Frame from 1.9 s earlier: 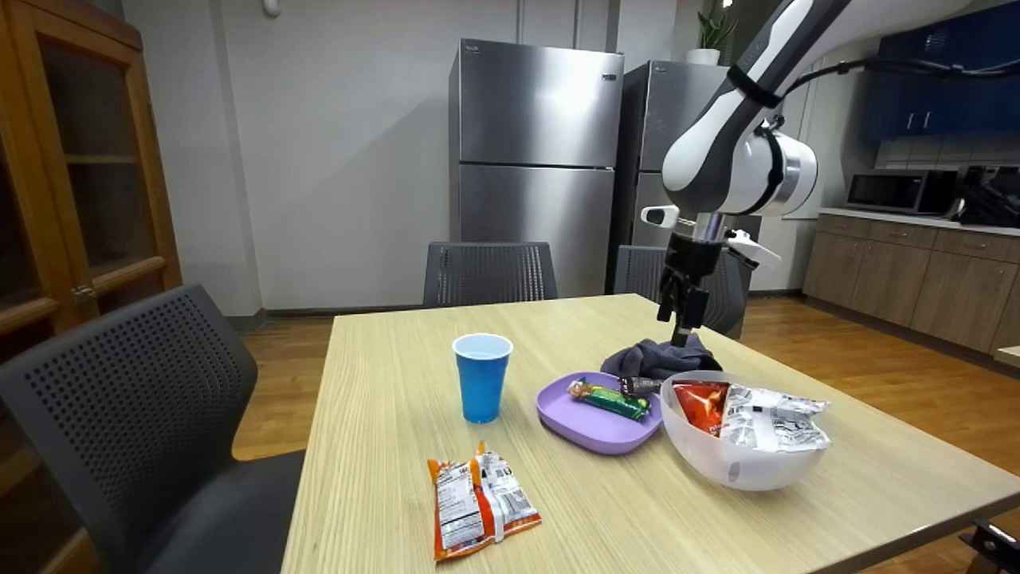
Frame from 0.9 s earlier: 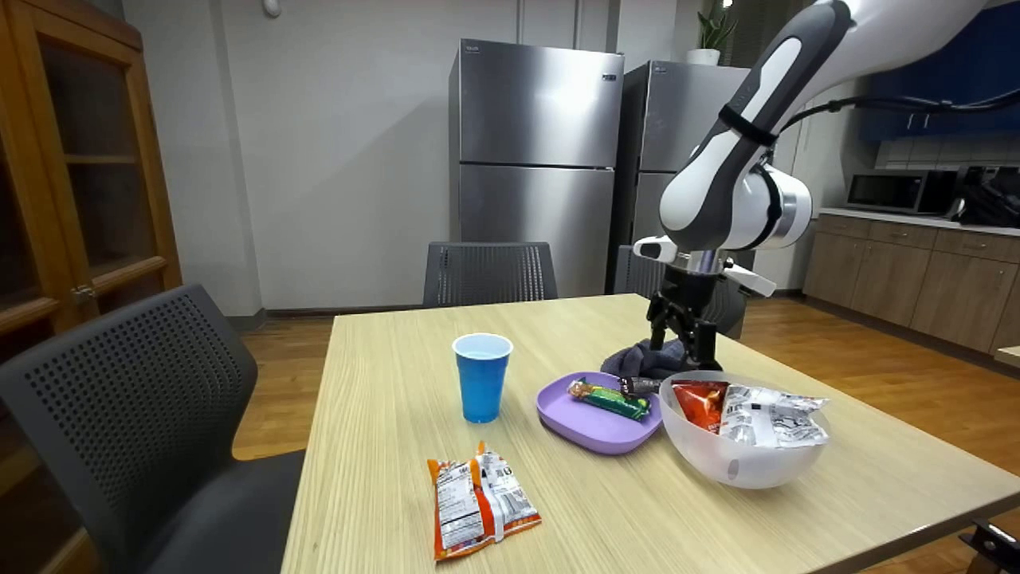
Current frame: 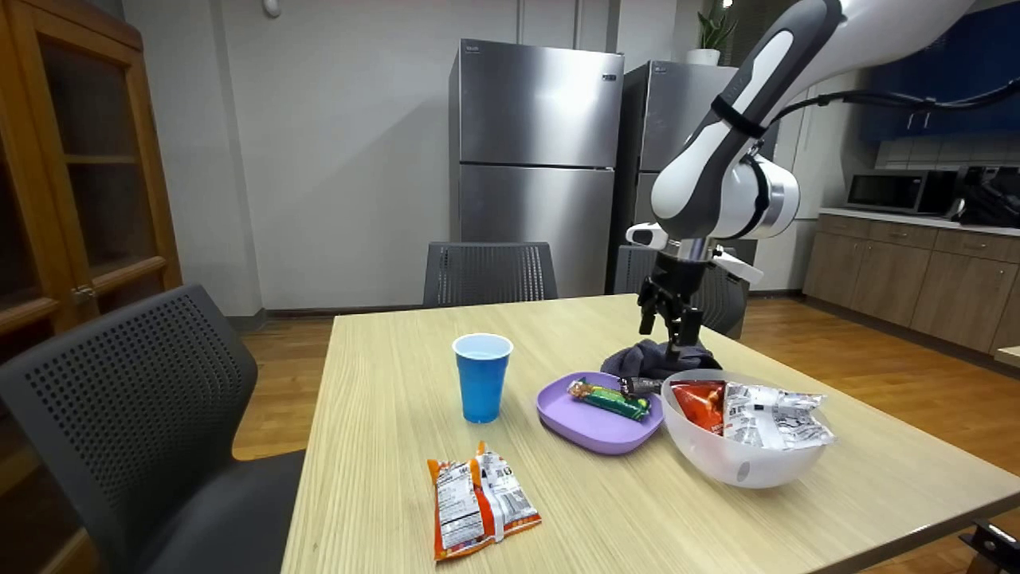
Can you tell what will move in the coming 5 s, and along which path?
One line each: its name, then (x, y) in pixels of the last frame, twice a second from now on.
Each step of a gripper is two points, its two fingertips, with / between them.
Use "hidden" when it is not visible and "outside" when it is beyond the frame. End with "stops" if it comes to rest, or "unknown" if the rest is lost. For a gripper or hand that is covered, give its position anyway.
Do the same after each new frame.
dark wrapped snack bar: (657, 387) (657, 387) (657, 387) (655, 387) (654, 384) (654, 379) (660, 371) (657, 358) (641, 357) (634, 361) (625, 371)
translucent white bowl: (741, 431) (741, 431) (741, 431) (738, 426) (738, 426) (739, 429) (739, 429) (739, 429) (741, 431) (752, 437) (759, 442)
gripper: (644, 335)/(670, 361) (638, 345)/(664, 371) (633, 357)/(660, 384) (632, 364)/(658, 390) (639, 377)/(650, 388) (646, 378)/(650, 382) (653, 370)/(657, 373) (652, 352)/(655, 355) (638, 351)/(641, 354) (635, 357)/(637, 359) (626, 358)/(626, 359)

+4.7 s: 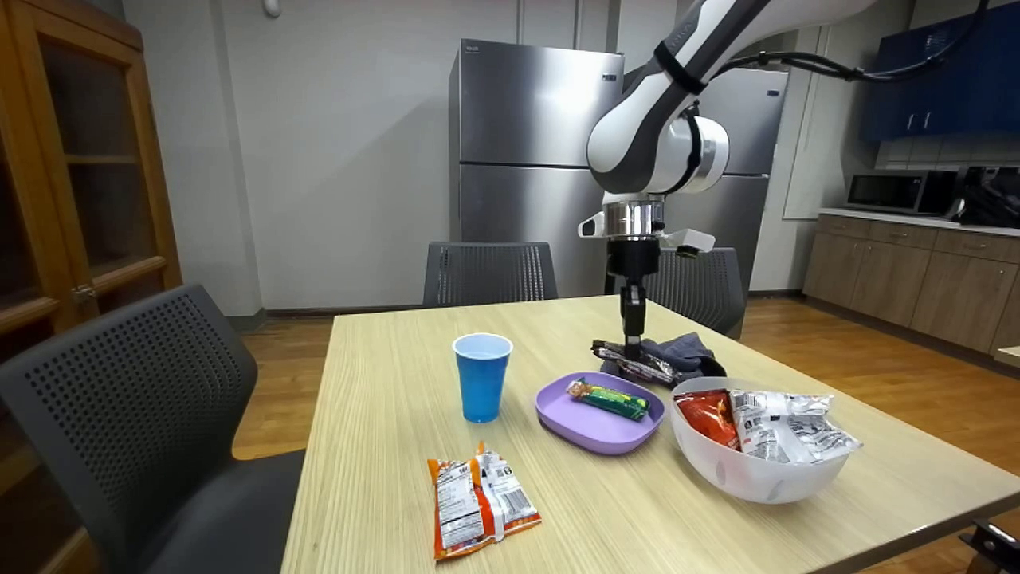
dark wrapped snack bar: (633, 362) (617, 379) (602, 396) (591, 409) stops
gripper: (632, 358)/(633, 359) (617, 357)/(617, 359) (602, 361)/(602, 363) (599, 357)/(596, 364) (605, 341)/(600, 353) (606, 340)/(601, 353) (606, 340)/(601, 353) (606, 340)/(601, 353) (608, 343)/(603, 357) (610, 331)/(599, 347) (600, 324)/(583, 339)

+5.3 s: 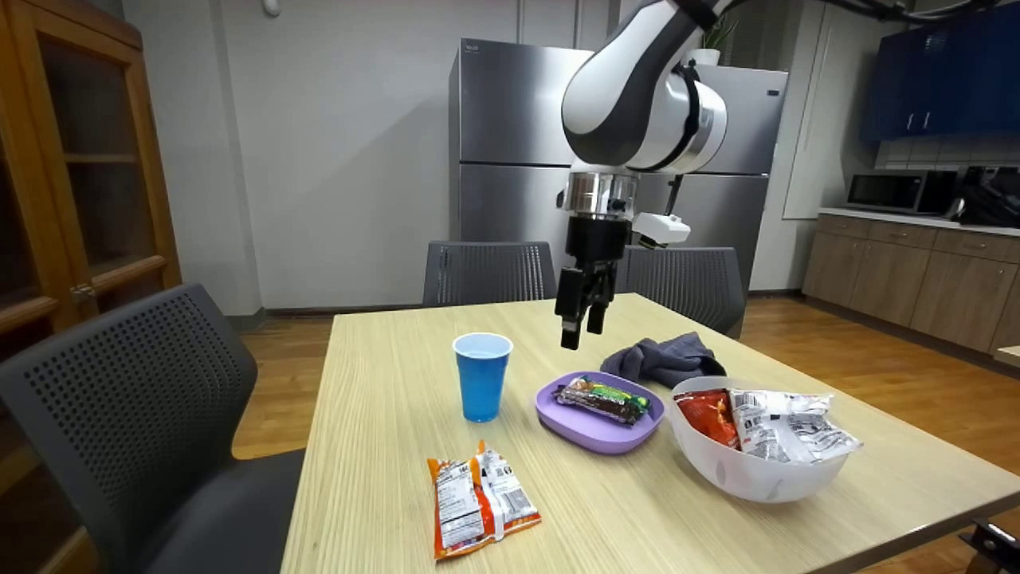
gripper: (592, 333)/(573, 348) (574, 355)/(552, 370) (557, 378)/(539, 401) (537, 393)/(534, 428) (530, 395)/(531, 433) (529, 396)/(532, 434) (503, 405)/(519, 451) (484, 424)/(511, 471) (471, 431)/(502, 478) (467, 432)/(499, 478) (466, 441)/(499, 485)

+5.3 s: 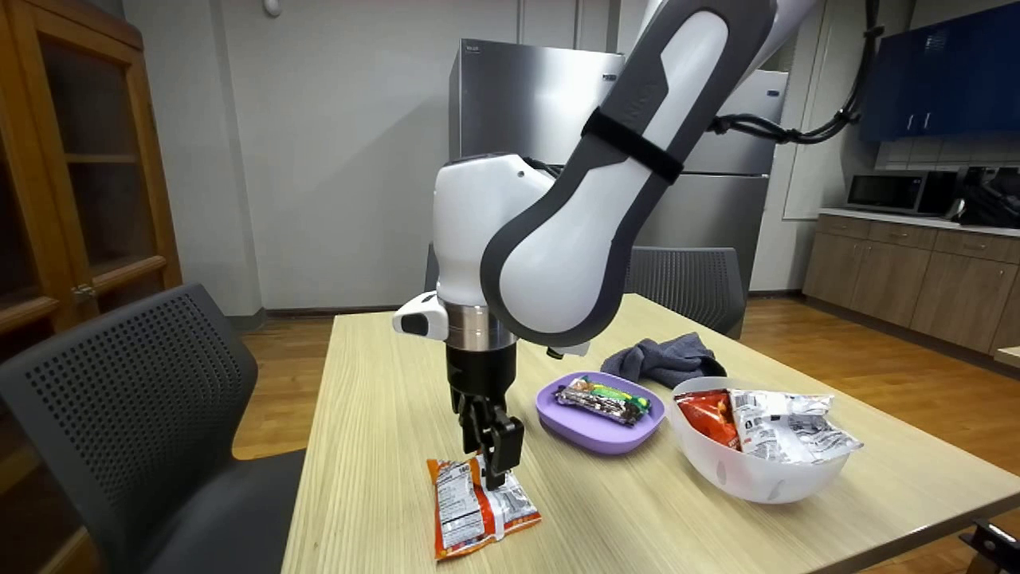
orange and white chip bag: (480, 504) (463, 490) (461, 467) (461, 443) (482, 410) (513, 369) (564, 340) (630, 349) (681, 354) (731, 358) (750, 374)
gripper: (470, 449)/(495, 483) (478, 463)/(483, 470) (477, 460)/(478, 461) (478, 426)/(479, 427) (502, 394)/(502, 395) (535, 356)/(535, 357) (585, 326)/(586, 327) (650, 332)/(650, 333) (721, 353)/(721, 354) (757, 347)/(758, 348) (778, 359)/(779, 359)

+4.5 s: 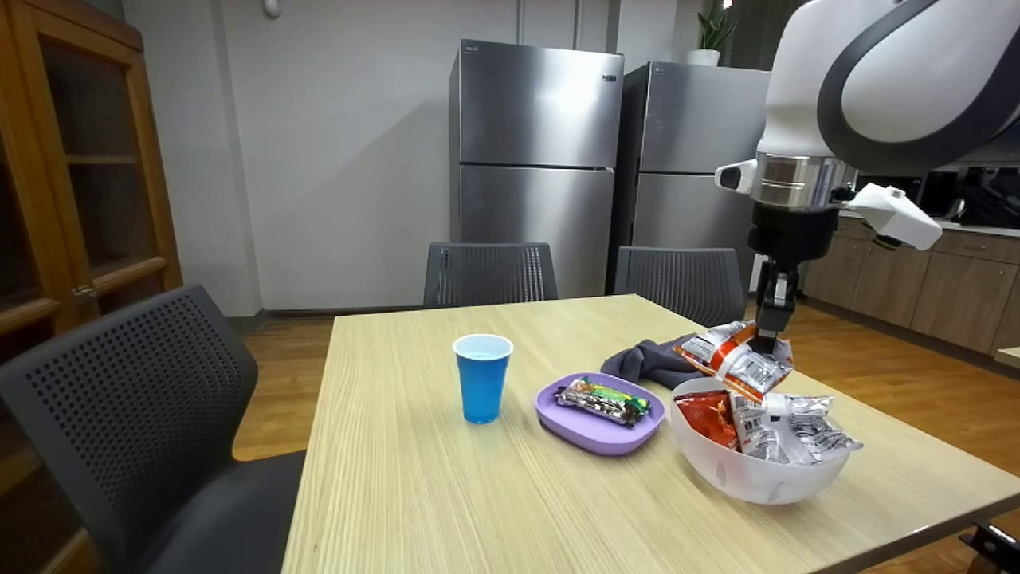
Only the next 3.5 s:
orange and white chip bag: (735, 359) (751, 375) (753, 393) (752, 411) (746, 424) (738, 427) stops
gripper: (759, 348)/(760, 348) (779, 360)/(779, 361) (776, 379)/(776, 380) (772, 381)/(775, 396) (764, 351)/(772, 390) (757, 320)/(760, 360) (745, 321)/(731, 351) (731, 325)/(713, 344)

